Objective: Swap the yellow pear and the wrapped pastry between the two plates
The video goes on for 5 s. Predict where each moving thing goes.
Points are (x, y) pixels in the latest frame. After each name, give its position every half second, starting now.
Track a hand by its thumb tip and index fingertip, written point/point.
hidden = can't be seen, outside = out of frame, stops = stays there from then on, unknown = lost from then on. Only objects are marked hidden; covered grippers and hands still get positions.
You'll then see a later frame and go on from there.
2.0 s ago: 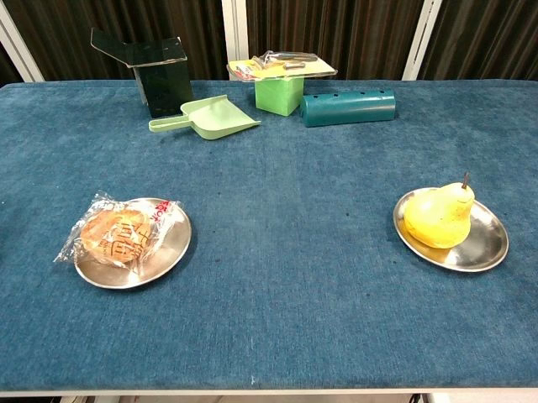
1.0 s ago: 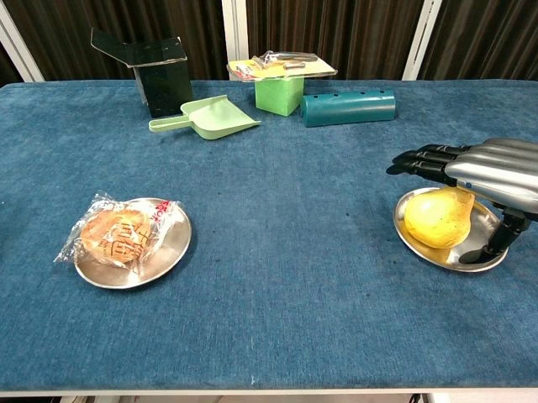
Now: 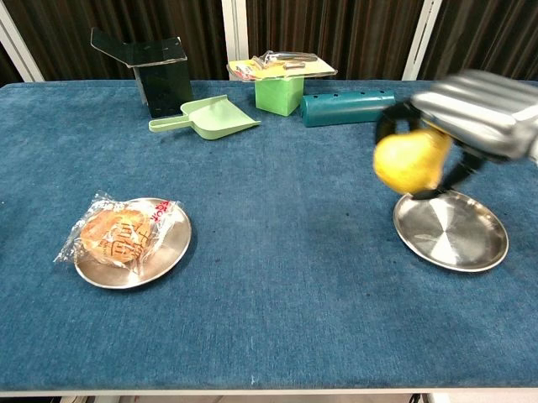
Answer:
yellow pear: (412, 159) (296, 161) (291, 178) stops
wrapped pastry: (119, 234) (119, 234) (119, 234) (119, 234) (119, 234) (117, 236) (107, 236) (141, 225) (295, 255) (336, 250) (336, 250)
left robot hand: outside outside outside outside (108, 281)/(157, 181) (135, 275)/(170, 204) (139, 254)/(149, 216) (180, 238)/(177, 207) (333, 272)/(332, 236) (364, 273)/(393, 190) (349, 181)/(377, 86)
right robot hand: (413, 196)/(378, 143) (301, 195)/(267, 144) (319, 205)/(262, 126) (403, 185)/(336, 77) outside outside outside outside outside outside outside

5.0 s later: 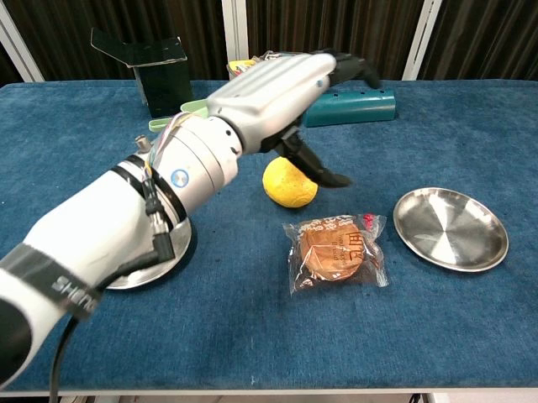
yellow pear: (291, 178) (291, 178) (291, 170) (273, 167) (153, 178) (133, 217) (134, 222) stops
wrapped pastry: (336, 250) (336, 250) (336, 250) (336, 250) (336, 250) (336, 250) (336, 250) (336, 250) (341, 250) (379, 234) (456, 187)
left robot hand: (349, 181)/(377, 86) (301, 205)/(319, 137) (295, 199)/(304, 146) (279, 198)/(288, 142) (155, 212)/(176, 159) (132, 249)/(157, 196) (115, 255)/(169, 160) outside outside outside outside
right robot hand: outside outside outside outside outside outside outside (408, 293)/(323, 196) (329, 299)/(262, 221) (345, 262)/(327, 224) (417, 212)/(395, 170)

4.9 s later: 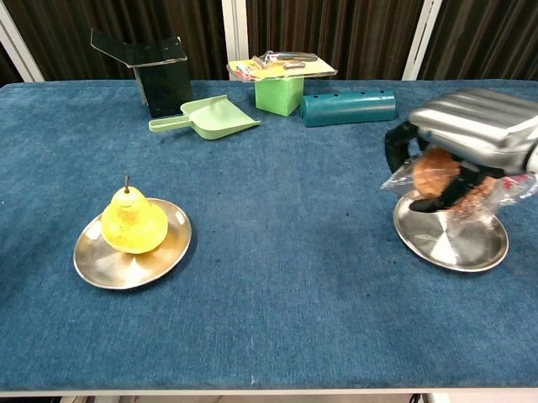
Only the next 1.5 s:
wrapped pastry: (455, 181) (462, 210) (466, 223) (466, 223)
right robot hand: (411, 207)/(395, 171) (442, 236)/(393, 163) (467, 254)/(401, 160) outside

